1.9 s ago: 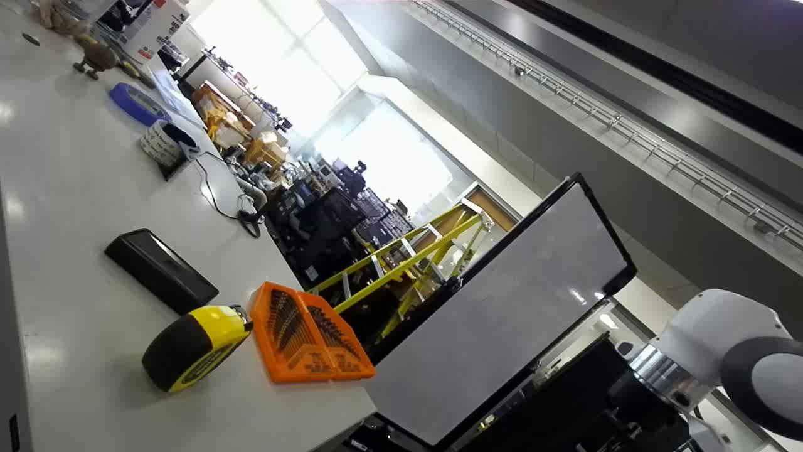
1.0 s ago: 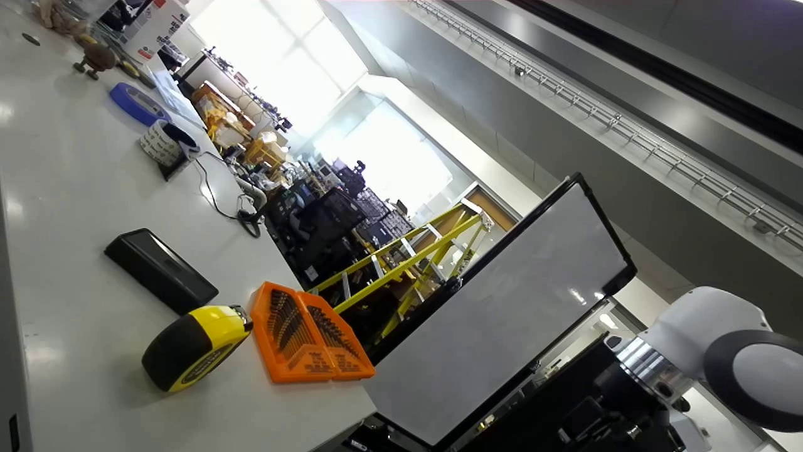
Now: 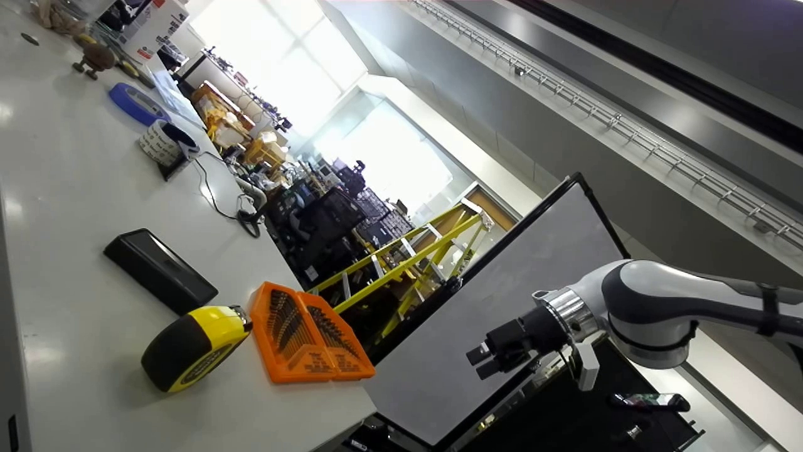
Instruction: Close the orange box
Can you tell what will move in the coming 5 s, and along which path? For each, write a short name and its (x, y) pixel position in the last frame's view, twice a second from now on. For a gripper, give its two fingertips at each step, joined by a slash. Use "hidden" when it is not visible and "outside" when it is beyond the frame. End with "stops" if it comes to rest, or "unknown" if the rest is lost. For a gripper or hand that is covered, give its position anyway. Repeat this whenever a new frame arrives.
gripper: (478, 373)/(470, 360) (457, 351)/(457, 326) (427, 328)/(434, 300) (417, 338)/(426, 312) (408, 346)/(416, 320) (390, 362)/(396, 335) (380, 369)/(385, 342) (370, 372)/(378, 344) (363, 373)/(374, 345) (357, 374)/(369, 344) (353, 368)/(360, 353)

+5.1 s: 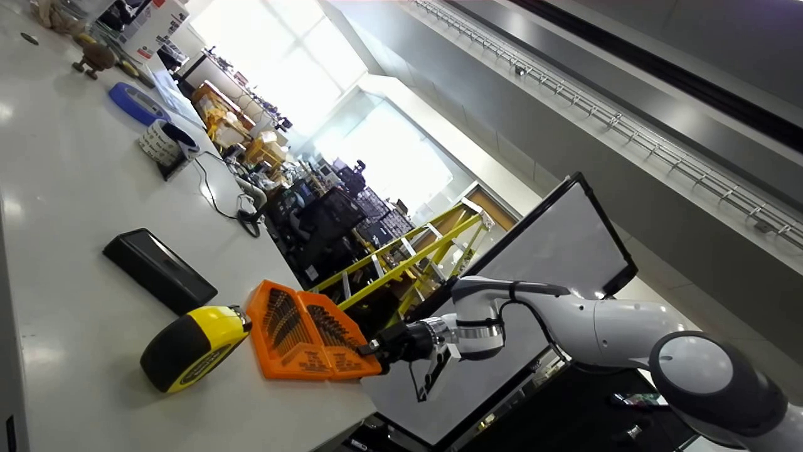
orange hex key case: (309, 335) (316, 332) (322, 328) (324, 323) (324, 320) (324, 319) (323, 321) (323, 322) (320, 323) (315, 325) (301, 331)
gripper: (354, 367)/(359, 354) (362, 352)/(365, 345) (372, 340)/(374, 334) (376, 330)/(376, 325) (378, 319)/(375, 316) (380, 318)/(376, 316) (382, 319)/(377, 317) (379, 314)/(373, 314) (373, 312)/(367, 313) (367, 311)/(359, 313) (345, 339)/(319, 350)

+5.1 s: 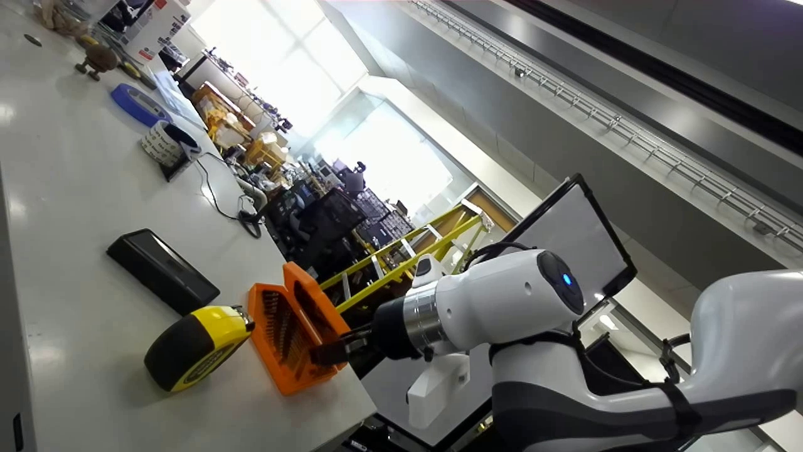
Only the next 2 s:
gripper: (343, 341)/(314, 355) (339, 344)/(296, 365) (345, 323)/(301, 336) (365, 321)/(330, 322) (397, 314)/(374, 308)

